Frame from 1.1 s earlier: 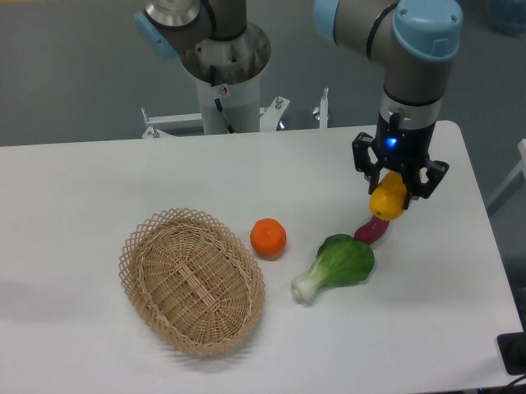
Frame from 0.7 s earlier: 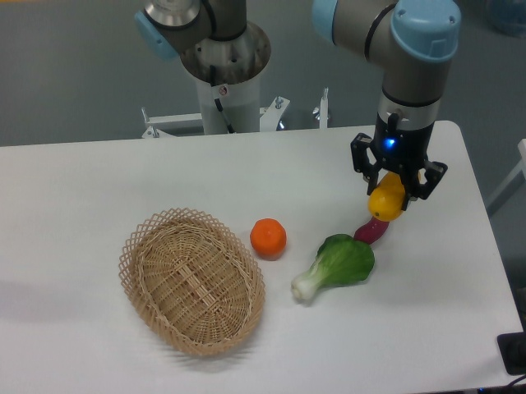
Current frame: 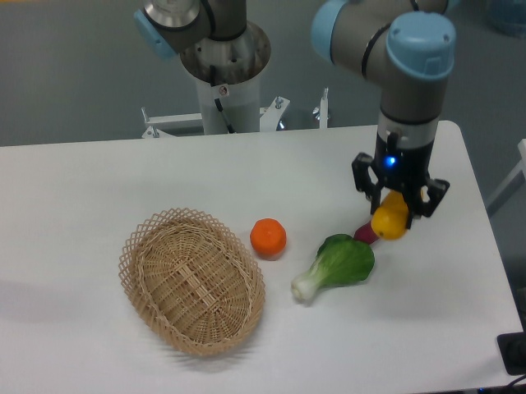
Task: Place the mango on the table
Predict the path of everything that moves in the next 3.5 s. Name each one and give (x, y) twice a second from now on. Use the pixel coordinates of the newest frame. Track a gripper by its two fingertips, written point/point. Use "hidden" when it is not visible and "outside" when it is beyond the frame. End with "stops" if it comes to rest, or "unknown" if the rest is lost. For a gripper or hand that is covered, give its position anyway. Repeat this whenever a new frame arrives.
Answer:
yellow mango: (394, 211) (408, 271) (404, 311) (380, 315) (374, 316) stops
gripper: (408, 223)/(375, 210) (422, 284)/(389, 272) (419, 329)/(389, 314) (388, 331)/(362, 314) (386, 331)/(355, 311) (404, 330)/(360, 305) (438, 307)/(386, 285) (450, 210)/(397, 187)

